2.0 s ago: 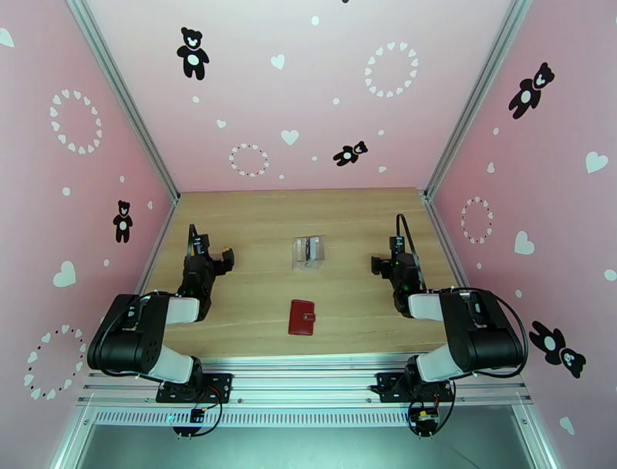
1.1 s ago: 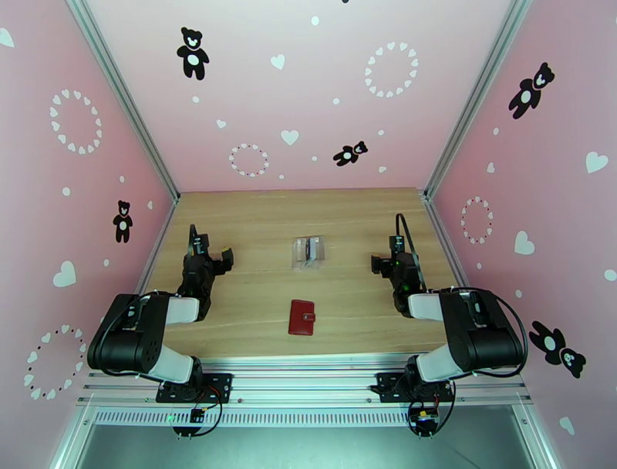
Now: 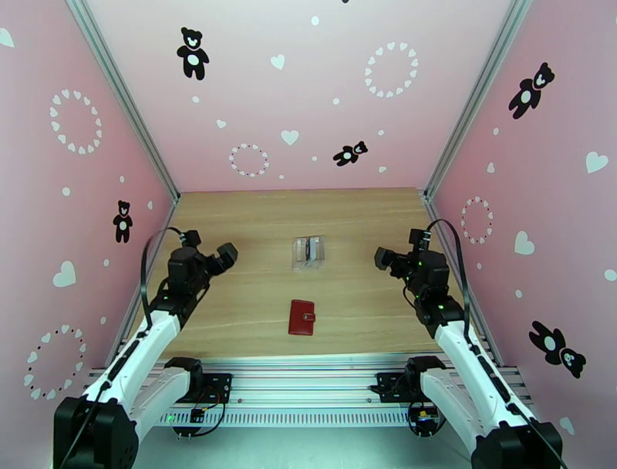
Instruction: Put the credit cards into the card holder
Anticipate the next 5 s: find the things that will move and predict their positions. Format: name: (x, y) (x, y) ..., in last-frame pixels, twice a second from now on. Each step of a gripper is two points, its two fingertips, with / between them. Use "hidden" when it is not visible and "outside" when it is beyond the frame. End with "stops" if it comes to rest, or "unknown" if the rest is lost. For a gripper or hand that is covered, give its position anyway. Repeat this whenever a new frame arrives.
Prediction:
black credit card: (308, 250) (308, 250) (308, 250) (308, 250) (308, 250) (308, 250) (311, 249) (315, 241) (352, 257) stops
left gripper: (234, 253)/(229, 248) (267, 279)/(264, 273) (290, 266)/(288, 261) (295, 255)/(293, 249) (296, 253)/(294, 248) stops
right gripper: (377, 258)/(381, 251) (347, 259)/(349, 251) (312, 245)/(313, 236) (306, 249)/(304, 240) (306, 250)/(304, 241) (306, 249)/(304, 242) (309, 244)/(308, 238) (315, 242)/(313, 236) (315, 245)/(313, 237) (344, 248)/(343, 240) (350, 247)/(350, 241)

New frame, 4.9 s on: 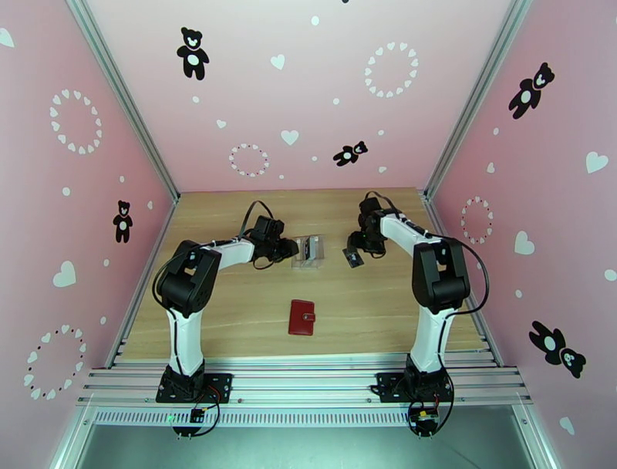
left gripper: (297, 253)/(295, 248) (324, 256)/(323, 251) (341, 258)/(340, 252) (348, 258)/(347, 253) stops
right gripper: (350, 247)/(350, 240) (350, 249)/(351, 243) (355, 252)/(353, 246) (364, 255)/(354, 249) (366, 256)/(355, 249) (366, 256)/(354, 249) (364, 257)/(353, 250) (363, 257)/(352, 251) (364, 259)/(351, 251) stops

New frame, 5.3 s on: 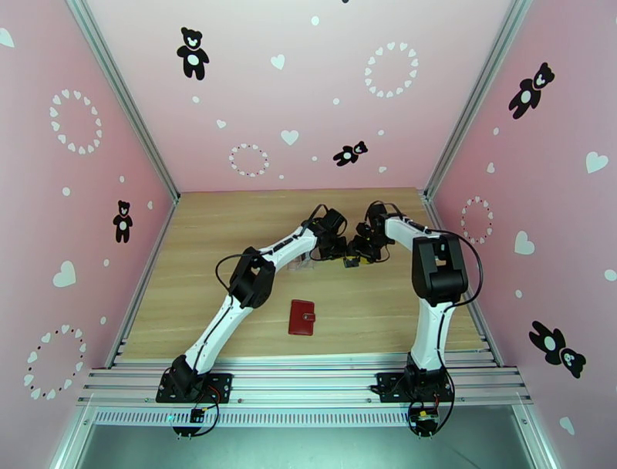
black credit card: (351, 258) (351, 258) (351, 258) (348, 262) (352, 261) (351, 273) (349, 289) (348, 297) (346, 312) (347, 339) (347, 345)
left gripper: (347, 255)/(346, 249) (346, 255)/(345, 249) (345, 255)/(345, 249) (344, 256)/(344, 251) (346, 257)/(346, 252) (343, 260)/(343, 255) (339, 264)/(339, 258) (333, 271)/(332, 265) (324, 275)/(324, 270) (320, 283)/(320, 277) (337, 309)/(338, 303)
right gripper: (366, 262)/(350, 253) (364, 262)/(350, 253) (362, 263)/(349, 254) (359, 276)/(344, 267) (367, 263)/(351, 255) (367, 269)/(351, 263) (364, 282)/(347, 278) (358, 283)/(342, 279) (344, 300)/(335, 295) (347, 315)/(342, 309) (354, 332)/(352, 325)

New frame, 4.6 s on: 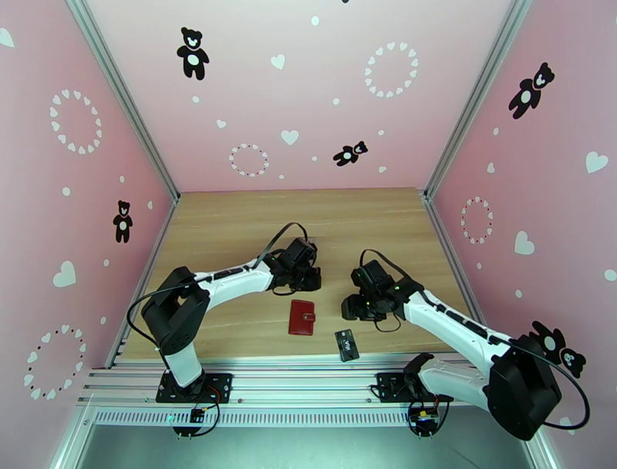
left gripper: (319, 285)/(319, 279) (341, 315)/(342, 309) (338, 332)/(341, 327) (339, 335)/(342, 331) (340, 339)/(343, 334) (340, 340)/(343, 335) (341, 340)/(343, 335) (340, 340)/(343, 335) (336, 341)/(339, 336) (332, 342)/(335, 337) (331, 344)/(334, 338)
right gripper: (348, 318)/(344, 312) (356, 336)/(354, 328) (361, 359)/(355, 348) (363, 361)/(353, 350) (366, 363)/(350, 351) stops

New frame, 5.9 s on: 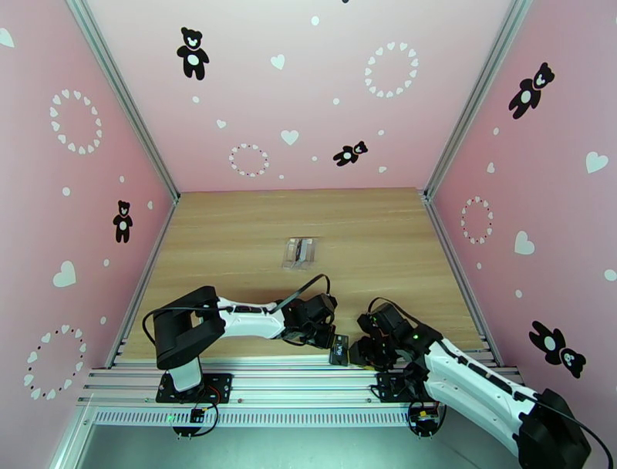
red leather card holder: hidden hidden hidden (302, 318) (302, 318) (301, 318) (302, 318) (303, 318) (299, 317) (293, 316) (279, 321)
left gripper: (330, 346)/(332, 341) (328, 345)/(330, 339) (327, 344)/(329, 338) (300, 320)/(300, 313) (288, 314)/(288, 307) (289, 314)/(289, 307) (289, 315)/(289, 308) (290, 315)/(290, 308) (281, 313)/(280, 306) (266, 309)/(264, 302) (260, 311)/(258, 304)
right gripper: (363, 368)/(349, 359) (361, 364)/(347, 356) (358, 361)/(344, 353) (324, 333)/(319, 325) (300, 318)/(296, 310) (295, 316)/(291, 308) (296, 316)/(292, 308) (300, 313)/(297, 306) (295, 310)/(291, 303) (283, 307)/(279, 299) (283, 305)/(280, 298)

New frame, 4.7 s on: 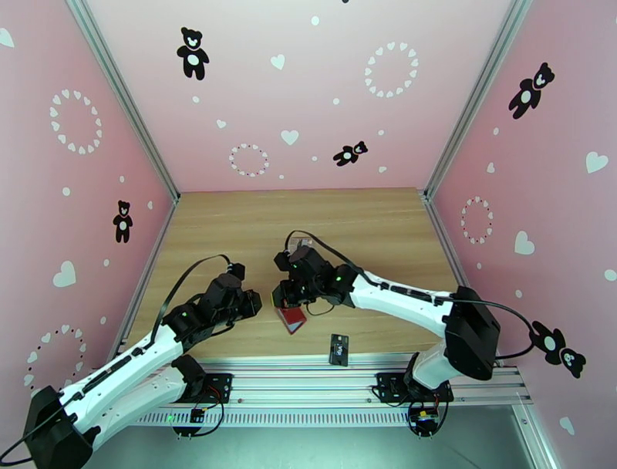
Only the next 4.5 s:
red leather card holder: (290, 316) (277, 322) (278, 323) (285, 323) (293, 319) stops
left gripper: (259, 307)/(256, 300) (262, 314)/(259, 307) (273, 320)/(271, 314) (276, 322)/(274, 315) (279, 319)/(277, 312) (282, 314)/(280, 308) (308, 335)/(309, 329) (326, 350)/(329, 344) stops
right gripper: (277, 306)/(273, 297) (294, 304)/(291, 298) (307, 304)/(306, 299) (320, 310)/(319, 305) (330, 312)/(329, 308) (332, 310)/(331, 303) (344, 330)/(343, 321) (350, 353)/(347, 341) (353, 364)/(344, 351) (358, 367)/(342, 357)

